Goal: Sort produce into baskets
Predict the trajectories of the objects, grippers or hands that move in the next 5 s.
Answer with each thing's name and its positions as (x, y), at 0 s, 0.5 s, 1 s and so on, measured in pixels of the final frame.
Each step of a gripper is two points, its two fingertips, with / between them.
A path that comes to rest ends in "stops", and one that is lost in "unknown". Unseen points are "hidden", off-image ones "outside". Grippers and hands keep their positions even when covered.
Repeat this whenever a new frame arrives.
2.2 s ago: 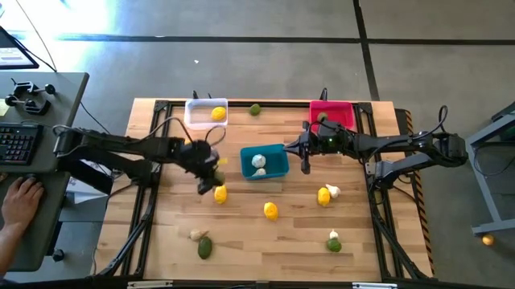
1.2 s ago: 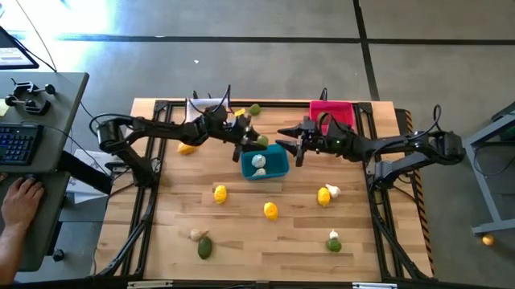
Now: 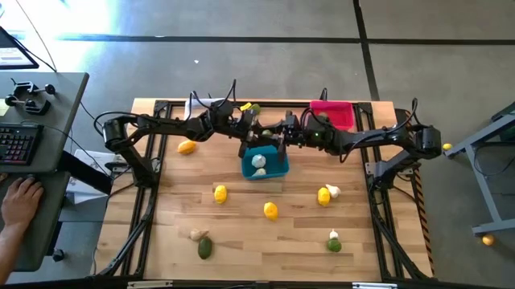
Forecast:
olive-green fruit: (267, 135) hidden hidden hidden hidden hidden hidden (336, 115) stops
small orange fruit: (488, 239) (488, 239) (488, 239) (488, 239) (488, 239) (488, 239) (489, 241) (494, 247) hidden hidden hidden
robot's left gripper: (273, 135)/(272, 143) (273, 131)/(272, 139) (271, 133)/(271, 142) (271, 134)/(271, 142) (271, 134)/(271, 142) (271, 132)/(271, 139) (270, 134)/(270, 134) (263, 139)/(263, 139) (252, 165)/(252, 165) (234, 185)/(234, 187) (218, 201)/(216, 209)
robot's right gripper: (260, 134)/(261, 130) (269, 120)/(270, 115) (304, 105)/(308, 102) (329, 108)/(334, 106) (328, 110)/(334, 108) (329, 105)/(337, 102) (320, 110)/(320, 110) (314, 122)/(314, 122) (306, 129)/(306, 129) (300, 137)/(300, 137) (298, 144)/(298, 144)

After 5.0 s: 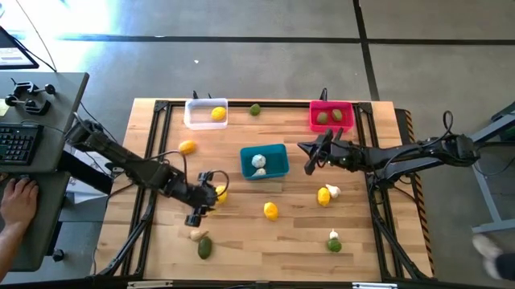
beige garlic bulb: (196, 235) hidden hidden hidden hidden hidden hidden (256, 163) (254, 167) stops
robot's left gripper: (218, 201)/(216, 209) (203, 222)/(201, 232) (194, 229)/(193, 239) (193, 231)/(192, 240) (189, 227)/(189, 229) (203, 216)/(203, 216) (242, 170)/(242, 170) (249, 164)/(249, 165) (252, 159)/(253, 166) (254, 162)/(255, 170) (245, 164)/(245, 173)
robot's right gripper: (298, 144)/(298, 144) (298, 146)/(298, 146) (298, 147)/(298, 147) (298, 147)/(298, 147) (298, 147)/(298, 147) (298, 147)/(298, 147) (298, 147)/(298, 147) (298, 147)/(298, 147) (298, 147)/(298, 147) (297, 151)/(297, 151) (295, 177)/(295, 177)

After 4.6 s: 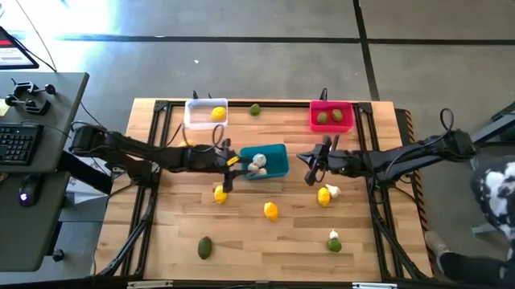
yellow lemon: (323, 196) hidden hidden hidden hidden (287, 179) (278, 180) (268, 182) (264, 183) stops
robot's left gripper: (251, 162)/(252, 170) (245, 165)/(245, 173) (245, 164)/(245, 172) (245, 164)/(245, 172) (245, 165)/(245, 173) (246, 171)/(245, 179) (247, 178)/(246, 189) (258, 174)/(258, 188) (259, 175)/(259, 189) (261, 181)/(261, 190) (261, 180)/(261, 186)
robot's right gripper: (297, 156)/(297, 156) (294, 181)/(294, 181) (314, 196)/(323, 190) (319, 197)/(330, 192) (316, 196)/(324, 191) (287, 181)/(290, 177) (266, 183)/(268, 177) (264, 183)/(266, 178) (262, 186)/(264, 180) (262, 188)/(263, 182) (261, 191)/(265, 178)

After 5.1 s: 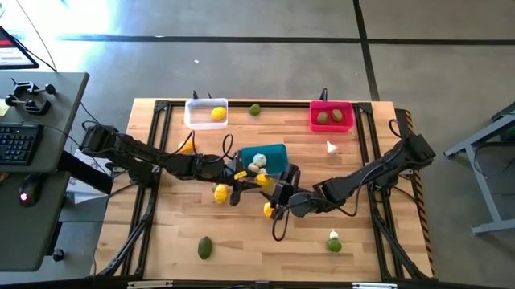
yellow lemon: (263, 181) (250, 149) (226, 125) (209, 114) (206, 117) stops
yellow lemon: (270, 210) (270, 210) (270, 210) (270, 210) (270, 211) (270, 212) (272, 211) (264, 202) (254, 197) (250, 197) (248, 197)
robot's left gripper: (261, 178)/(261, 184) (248, 148)/(250, 153) (213, 109)/(216, 112) (210, 110)/(216, 115) (221, 113)/(227, 121) (229, 127)/(232, 137) (230, 130)/(233, 141) (236, 162)/(233, 175) (242, 186)/(240, 198) (251, 192)/(249, 204) (251, 194)/(250, 201)
robot's right gripper: (261, 192)/(266, 177) (271, 192)/(276, 178) (274, 186)/(278, 176) (272, 185)/(277, 175) (271, 205)/(277, 190) (265, 216)/(274, 203) (266, 216)/(274, 205) (263, 207)/(267, 199) (248, 202)/(250, 193) (245, 202)/(247, 194) (246, 207)/(248, 192)

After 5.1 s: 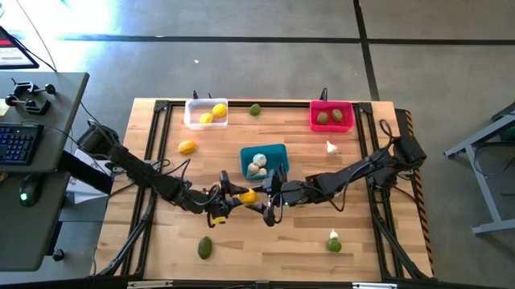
yellow lemon: (248, 197) (226, 142) (201, 110) (197, 112) stops
white garlic bulb: (332, 148) (332, 148) (332, 148) (332, 148) (332, 148) (332, 148) (332, 148) hidden hidden hidden (298, 147)
robot's left gripper: (249, 192)/(248, 199) (226, 139)/(229, 146) (198, 112)/(203, 116) (196, 108)/(205, 115) (198, 102)/(205, 108) (217, 126)/(217, 126) (222, 153)/(222, 153) (221, 158)/(221, 158) stops
robot's right gripper: (247, 206)/(250, 191) (262, 187)/(268, 173) (263, 186)/(268, 172) (264, 187)/(269, 173) (268, 182)/(274, 169) (278, 178)/(278, 177) (303, 172)/(303, 171) (324, 151)/(332, 148) (325, 148)/(336, 144) (323, 155)/(330, 152) (300, 154)/(301, 154)

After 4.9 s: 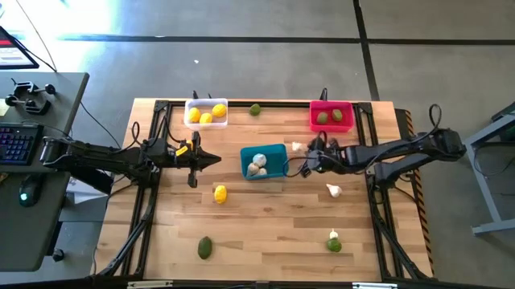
white garlic bulb: (298, 147) (297, 146) (294, 139) (293, 136) (292, 134) (291, 131) (280, 147) (279, 160) stops
robot's right gripper: (304, 153)/(305, 153) (300, 148)/(305, 145) (291, 146)/(300, 139) (291, 143)/(300, 136) (288, 139)/(296, 130) (291, 134)/(293, 132) (281, 153)/(283, 150) (278, 162)/(282, 157) (284, 179)/(289, 171) (321, 235)/(324, 232) (330, 256)/(336, 242)

